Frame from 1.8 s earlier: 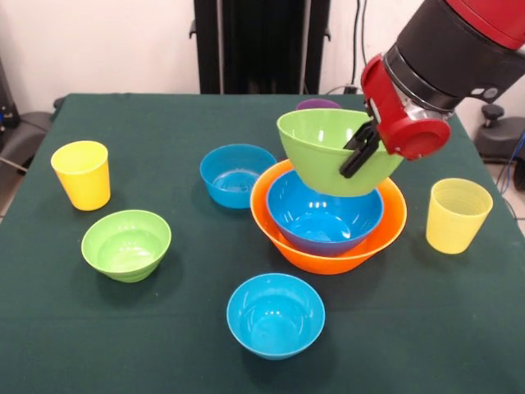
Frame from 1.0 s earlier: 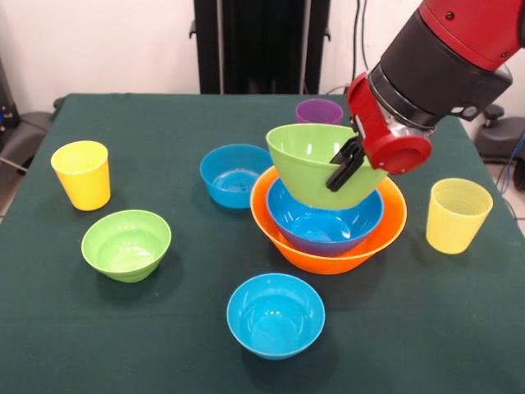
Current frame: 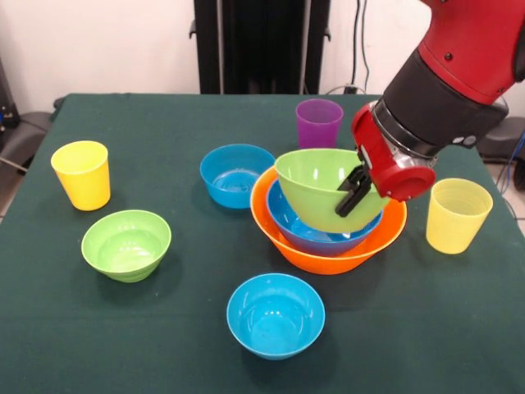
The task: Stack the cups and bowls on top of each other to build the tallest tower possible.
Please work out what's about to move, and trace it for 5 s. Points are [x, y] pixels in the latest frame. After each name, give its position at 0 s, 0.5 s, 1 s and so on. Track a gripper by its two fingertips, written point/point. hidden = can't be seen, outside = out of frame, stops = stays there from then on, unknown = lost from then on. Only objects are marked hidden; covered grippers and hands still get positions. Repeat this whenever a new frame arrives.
large green bowl: [336, 190] [334, 195] [329, 207] stops
gripper: [336, 210]/[336, 210] [335, 215]/[335, 215] [336, 220]/[334, 212] [340, 229]/[330, 203] [342, 226]/[333, 200] [319, 176]/[310, 149] [269, 73]/[264, 48] [244, 34]/[240, 11] [229, 66]/[225, 40] [229, 99]/[225, 71] [241, 130]/[234, 100]

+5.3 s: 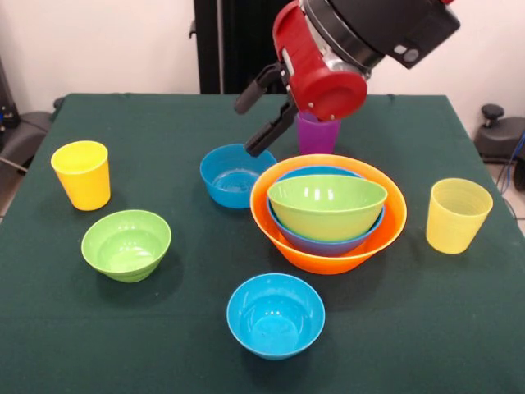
gripper: [245, 146]/[237, 115] [254, 158]/[243, 125] [247, 175]/[235, 140] [232, 193]/[221, 156] [213, 198]/[203, 161] [207, 204]/[197, 165] [223, 213]/[213, 171] [235, 223]/[225, 180] [235, 240]/[227, 200] [242, 249]/[236, 211] [240, 251]/[234, 215]

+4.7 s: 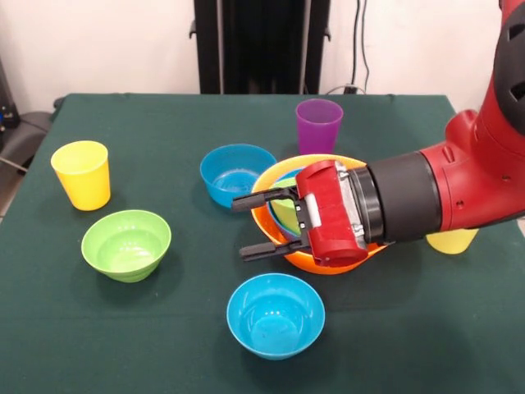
gripper: [241, 250]/[235, 213] [240, 250]/[234, 213] [241, 245]/[235, 207] [234, 225]/[229, 190] [267, 219]/[263, 189] [318, 244]/[310, 217] [338, 280]/[326, 255] [335, 281]/[324, 257] [357, 222]/[341, 201] [399, 118]/[369, 106] [403, 72]/[365, 67]

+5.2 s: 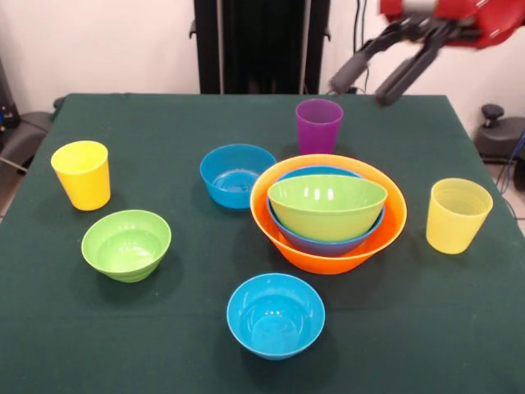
gripper: [371, 92]/[337, 84] [257, 158]/[237, 140] [251, 171]/[231, 150] [247, 166]/[226, 145] [241, 155]/[221, 134] [232, 147]/[216, 124] [243, 172]/[227, 144] [252, 198]/[238, 166] [266, 231]/[255, 200] [281, 258]/[270, 229] [286, 269]/[276, 241]

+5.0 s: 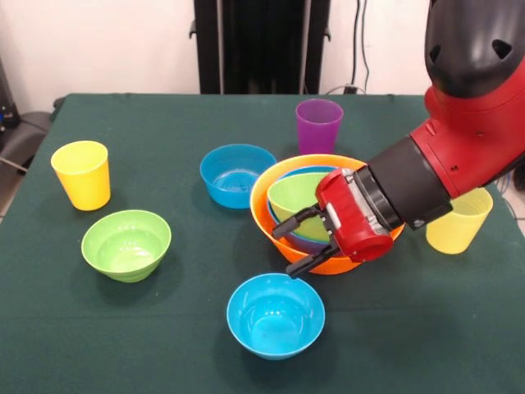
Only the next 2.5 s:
gripper: [286, 269]/[275, 241] [277, 256]/[266, 226] [303, 225]/[289, 197] [291, 211]/[279, 185] [278, 223]/[266, 200] [286, 244]/[275, 223]

